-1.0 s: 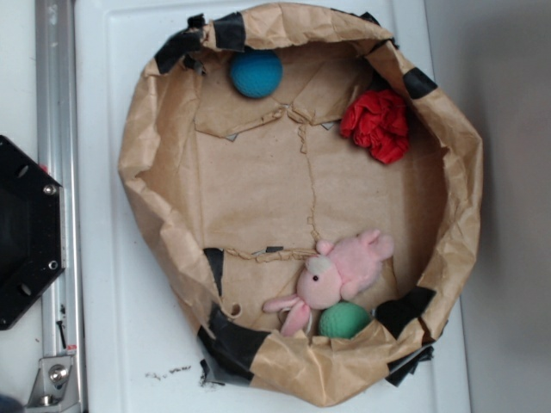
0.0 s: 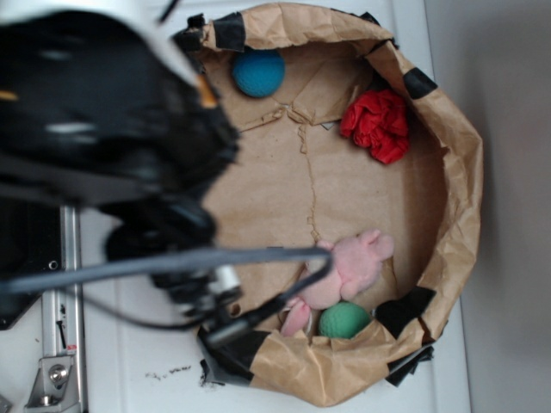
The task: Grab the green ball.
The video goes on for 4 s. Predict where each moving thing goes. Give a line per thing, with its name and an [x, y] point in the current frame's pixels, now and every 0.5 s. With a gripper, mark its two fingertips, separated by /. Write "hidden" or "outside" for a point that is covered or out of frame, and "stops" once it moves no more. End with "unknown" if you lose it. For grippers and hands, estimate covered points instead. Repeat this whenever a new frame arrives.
green ball: [344, 324] [344, 324] [344, 324] [344, 324] [342, 324] [338, 323] [337, 324] [304, 321] [300, 235]
pink plush bunny: [337, 275] [337, 275] [337, 275] [337, 275] [337, 277] [337, 281] hidden hidden [308, 206]
robot's right gripper: [150, 142]/[192, 248] [210, 181]/[280, 248] [194, 198]/[268, 252] [195, 200]/[269, 254] [282, 240]/[366, 260] [288, 302]/[367, 299] [297, 328]/[366, 322] [284, 321]/[325, 319] [304, 209]/[338, 231]

